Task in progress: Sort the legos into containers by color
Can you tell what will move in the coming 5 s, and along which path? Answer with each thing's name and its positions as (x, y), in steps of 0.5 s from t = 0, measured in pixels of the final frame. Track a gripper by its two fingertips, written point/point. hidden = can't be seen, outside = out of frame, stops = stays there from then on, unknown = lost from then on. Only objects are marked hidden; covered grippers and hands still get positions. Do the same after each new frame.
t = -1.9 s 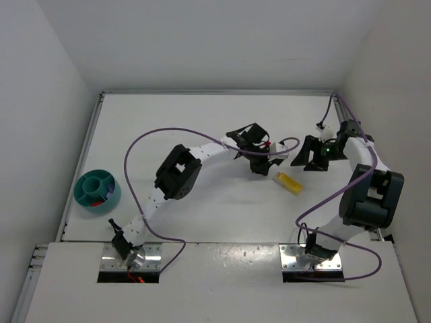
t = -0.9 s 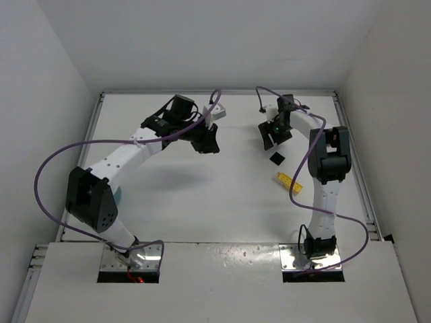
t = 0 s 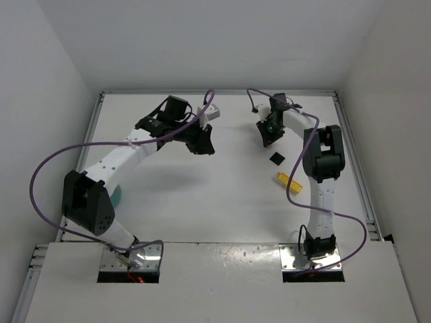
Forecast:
robot's left gripper: (213, 150)/(214, 151) (158, 147)/(160, 148) (95, 188)/(97, 189) (85, 207)/(87, 207) (90, 201)/(93, 201) (90, 198)/(96, 199) (85, 181)/(93, 183) (137, 153)/(143, 160) (190, 146)/(194, 154) (204, 151)/(209, 159) (206, 149)/(212, 159)
robot's right gripper: (265, 146)/(269, 143) (263, 151)/(266, 149) (249, 149)/(252, 146) (239, 153)/(242, 150) (239, 154)/(242, 151) (240, 154)/(243, 151) (237, 156)/(240, 153) (221, 162)/(222, 161) (212, 157)/(213, 160) (212, 144)/(213, 148) (212, 145)/(212, 149)

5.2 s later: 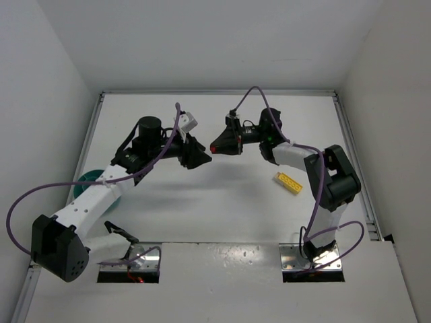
small red lego: (213, 149) (212, 153) (210, 156) (209, 156) (209, 155) (206, 155) (179, 150) hidden hidden hidden hidden
robot's left gripper: (206, 149)/(212, 158) (208, 150)/(214, 159) (209, 150)/(214, 158) (208, 153)/(213, 161) (210, 155)/(213, 159) (209, 156)/(211, 159) (187, 155)/(189, 157) (125, 165)/(129, 167) (87, 200)/(91, 202) (86, 204)/(90, 205) (91, 202)/(94, 204)
robot's right gripper: (211, 146)/(211, 150) (210, 150)/(210, 155) (207, 155)/(207, 159) (207, 154)/(208, 158) (207, 153)/(207, 157) (207, 152)/(208, 157) (222, 137)/(223, 148) (241, 134)/(254, 134) (251, 140)/(264, 137) stops

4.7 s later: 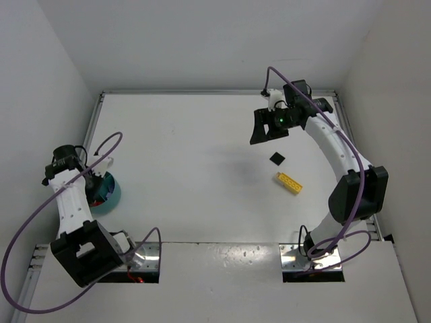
long yellow lego plate: (289, 182) (289, 182) (289, 182) (289, 182) (289, 182) (285, 178) (261, 156) (243, 163) (233, 169) (226, 173) (224, 175)
rounded yellow lego brick: (290, 186) (290, 186) (290, 186) (290, 186) (290, 186) (286, 182) (260, 163) (241, 170) (232, 177) (226, 180) (223, 182)
white lego brick: (277, 178) (277, 178) (277, 178) (277, 178) (277, 178) (273, 173) (250, 149) (232, 155) (222, 162) (214, 167) (211, 170)
robot's left gripper: (89, 202)/(93, 204) (90, 202)/(95, 204) (83, 191)/(90, 193) (111, 156)/(121, 162) (149, 154)/(157, 161) (171, 156)/(178, 164) (185, 159)/(190, 166) (198, 159)/(201, 164) (204, 158)/(206, 163) (208, 158)/(208, 164) (209, 159)/(210, 163)
robot's right gripper: (251, 142)/(265, 139) (251, 143)/(265, 140) (252, 144)/(266, 140) (275, 172)/(289, 164) (289, 187)/(301, 177) (289, 189)/(293, 185) (259, 160)/(262, 156) (240, 172)/(239, 170) (232, 177)/(231, 176) (226, 180)/(225, 179) (224, 182)/(223, 180)

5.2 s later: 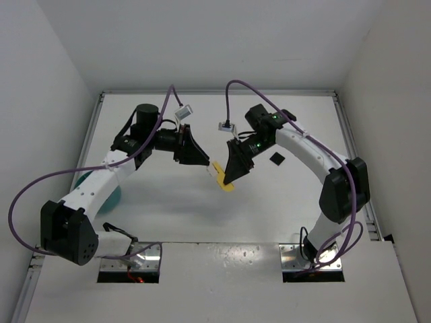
white lego brick: (211, 171) (195, 174) (141, 151) hidden hidden (78, 180) (81, 187) hidden hidden hidden hidden
robot's left gripper: (209, 160)/(210, 162) (198, 171)/(200, 175) (118, 142)/(126, 143) (68, 150)/(77, 150) (56, 164)/(65, 163) (70, 175)/(78, 174) (76, 182)/(84, 180) (67, 174)/(85, 171) (111, 157)/(126, 166) (165, 164)/(167, 174) (178, 147)/(182, 154)
robot's right gripper: (224, 182)/(223, 180) (229, 180)/(229, 177) (230, 179)/(231, 175) (227, 177)/(228, 174) (227, 178)/(228, 175) (227, 178)/(228, 175) (227, 178)/(228, 175) (227, 178)/(228, 175) (223, 176)/(223, 175) (220, 174)/(218, 174) (213, 179)/(212, 177)

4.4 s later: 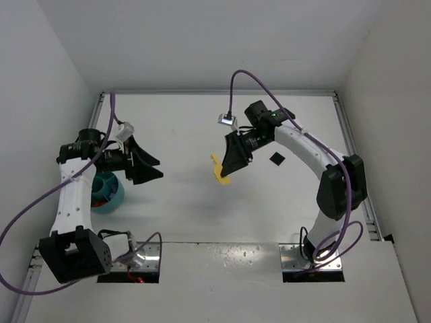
long yellow lego plate: (221, 168) (219, 169) (217, 170) (215, 170) (215, 169) (215, 168) (213, 168) (213, 168) (212, 170) (213, 169) (215, 167)
rounded yellow lego brick: (220, 176) (218, 176) (215, 177) (214, 178) (214, 177) (214, 176) (212, 176) (212, 175) (211, 178) (210, 179) (208, 180)
robot's left gripper: (160, 162)/(163, 173) (172, 149)/(174, 156) (204, 165)/(207, 171) (208, 161)/(209, 168) (206, 172)/(206, 179) (208, 169)/(209, 175) (209, 168)/(210, 172) (209, 169)/(210, 172) (208, 171)/(209, 174) (208, 171)/(209, 174) (200, 178)/(202, 181)
robot's right gripper: (221, 174)/(219, 174) (212, 180)/(211, 178) (215, 177)/(214, 175) (215, 177)/(214, 175) (216, 176)/(215, 174) (215, 175)/(214, 173) (213, 175)/(212, 173) (213, 174)/(212, 172) (212, 172)/(212, 170) (212, 172)/(212, 170) (219, 163)/(219, 161)

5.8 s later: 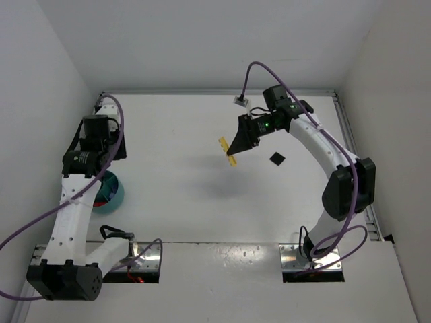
long yellow lego plate: (228, 151) (226, 151) (226, 152) (226, 153) (225, 155) (220, 165) (209, 183) (200, 195) stops
rounded yellow lego brick: hidden hidden hidden (89, 182) (93, 185) (100, 187) (100, 187) hidden hidden hidden hidden
robot's left gripper: (113, 148)/(122, 148) (77, 167)/(87, 165) (79, 177)/(88, 175) (85, 175)/(93, 174) (82, 179)/(101, 177) (116, 147)/(129, 155) (165, 161)/(168, 180) (185, 172)/(182, 192) (193, 183)/(190, 198) (195, 186)/(193, 197) (192, 192)/(191, 197)
robot's right gripper: (228, 153)/(229, 152) (226, 153)/(227, 152) (226, 153)/(227, 152) (226, 154)/(227, 153) (226, 155)/(227, 154) (221, 165)/(221, 164) (209, 186)/(208, 184) (201, 195)/(200, 194) stops

